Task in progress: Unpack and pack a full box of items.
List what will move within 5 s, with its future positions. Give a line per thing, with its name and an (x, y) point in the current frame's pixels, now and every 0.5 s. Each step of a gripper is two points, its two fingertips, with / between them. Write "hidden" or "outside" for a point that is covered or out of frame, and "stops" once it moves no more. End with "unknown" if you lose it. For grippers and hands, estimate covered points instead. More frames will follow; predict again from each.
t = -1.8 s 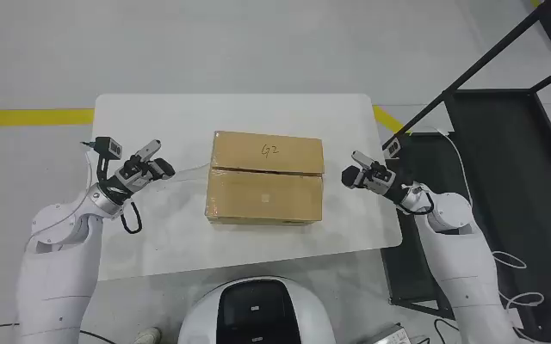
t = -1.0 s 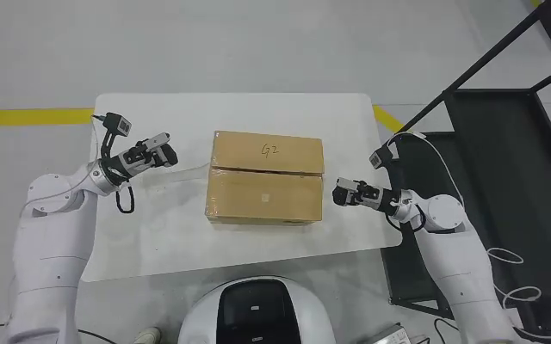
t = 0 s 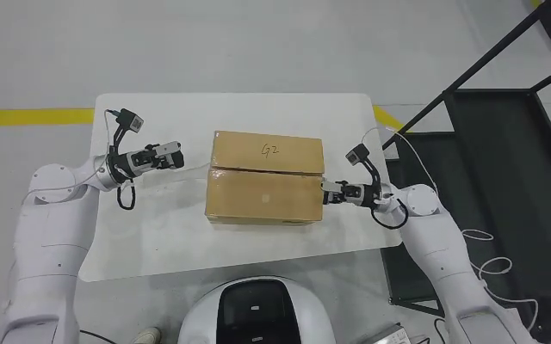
robot's left gripper: (186, 154)/(177, 145) (188, 157)/(180, 147) (192, 163)/(185, 154) (201, 177)/(186, 168) (216, 189)/(205, 176) (219, 173)/(209, 151) (227, 143)/(208, 116) (233, 102)/(219, 69) (224, 105)/(238, 78) (216, 124)/(239, 106) (197, 99)/(206, 77)
robot's right gripper: (324, 185)/(313, 192) (336, 191)/(315, 203) (317, 244)/(307, 248) (299, 246)/(300, 248) (319, 231)/(308, 241) (360, 206)/(331, 224) (367, 198)/(337, 217) (371, 189)/(340, 209) (369, 188)/(341, 208) (366, 190)/(339, 210) (339, 186)/(325, 198)

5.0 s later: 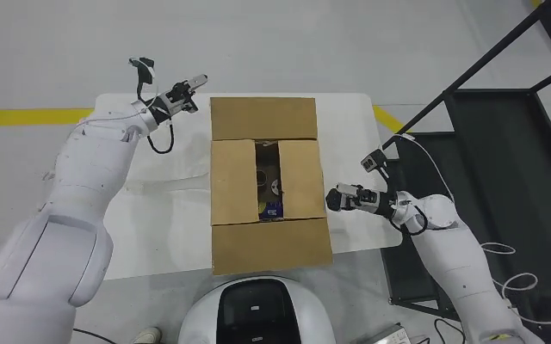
robot's left gripper: (197, 99)/(206, 77) (197, 131)/(193, 116) (187, 143)/(177, 133) (176, 138)/(187, 140) (160, 119)/(159, 117) (156, 123)/(145, 117) (189, 153)/(188, 146) (202, 163)/(216, 160) (201, 136)/(211, 138) (259, 146)/(279, 145) (272, 152)/(294, 146)
robot's right gripper: (339, 186)/(325, 198) (275, 196)/(282, 205) (266, 189)/(276, 201) (251, 188)/(264, 204) (218, 204)/(229, 211) (158, 228)/(188, 225) (180, 205)/(205, 208) (274, 178)/(276, 190) (310, 176)/(304, 191) (339, 174)/(325, 191) (337, 176)/(323, 194)

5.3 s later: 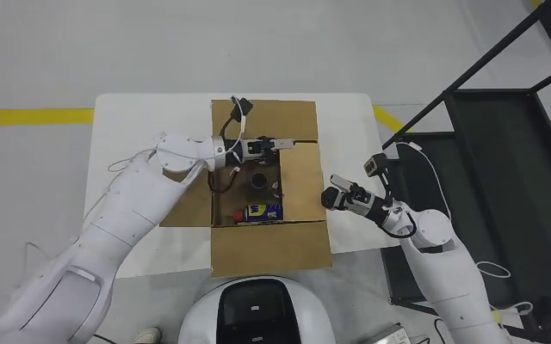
brown cardboard box: (267, 184) (267, 184) (268, 183) (269, 182) (269, 180) (262, 180) (255, 179) stops
hollow metal cylinder: (258, 182) (258, 182) (259, 181) (260, 180) (260, 179) (253, 179) (247, 178) stops
round metal flange with holes: (280, 189) hidden hidden hidden (282, 184) (276, 184) (270, 183) (267, 183) hidden hidden hidden
blue spray can with red cap: (266, 212) (266, 212) (268, 211) (270, 209) (271, 208) (264, 208) (258, 207) stops
robot's left gripper: (273, 152)/(294, 143) (284, 162)/(307, 152) (314, 146)/(330, 140) (313, 158)/(329, 157) (274, 148)/(283, 155) (214, 132)/(223, 133) (175, 135)/(179, 126) (152, 146)/(150, 144) (138, 144)/(125, 142) stops
robot's right gripper: (334, 176)/(321, 194) (321, 187)/(312, 204) (307, 220)/(301, 233) (350, 188)/(329, 198) (342, 157)/(344, 172) (318, 164)/(329, 178) (303, 159)/(313, 173) (252, 179)/(282, 169) (232, 189)/(269, 170) (229, 194)/(267, 171) (219, 189)/(256, 166)

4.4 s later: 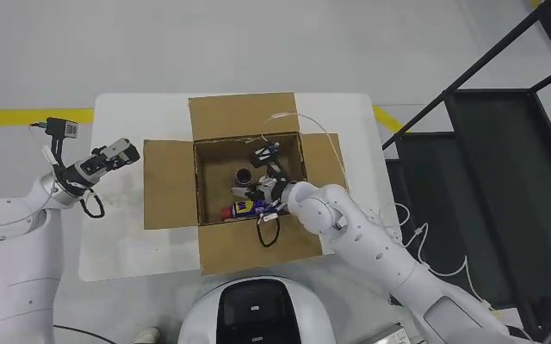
hollow metal cylinder: (244, 178) (244, 178) (244, 178) (244, 177) (275, 167) (294, 161) (316, 150) (359, 145) (372, 149) (367, 154) (364, 157)
robot's right gripper: (231, 192)/(268, 171) (219, 189)/(256, 166) (224, 183)/(250, 168) (231, 177)/(243, 170) (262, 167)/(275, 159) (280, 160)/(294, 153) (289, 152)/(303, 146) (353, 134)/(367, 132) (361, 141)/(374, 141) (355, 145)/(367, 146) (354, 150)/(366, 152)

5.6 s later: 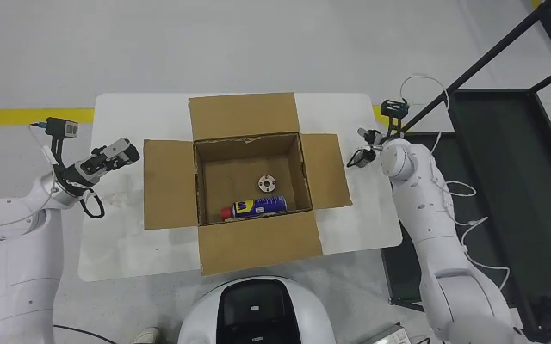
robot's right gripper: (355, 129)/(395, 137) (298, 142)/(342, 129) (258, 190)/(288, 152) (258, 189)/(289, 151) (258, 189)/(289, 151) (258, 189)/(289, 151) (258, 190)/(289, 152) (243, 192)/(279, 168) (244, 190)/(280, 171) (243, 189)/(280, 174) (245, 189)/(281, 176)

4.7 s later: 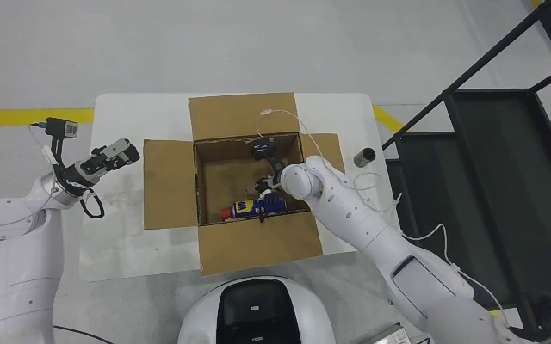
round metal flange with holes: (267, 183) (266, 183) (265, 182) (264, 180) (263, 178) (288, 170) (313, 163) (334, 163) (349, 174) (361, 182) (359, 182)
robot's right gripper: (245, 191)/(281, 177) (250, 188)/(277, 178) (252, 180)/(264, 174) (251, 183)/(263, 175) (250, 183)/(262, 176) (250, 183)/(262, 176) (258, 167)/(271, 159) (345, 166)/(359, 164) (352, 179)/(364, 182) (351, 178)/(363, 182) (347, 175)/(366, 182)

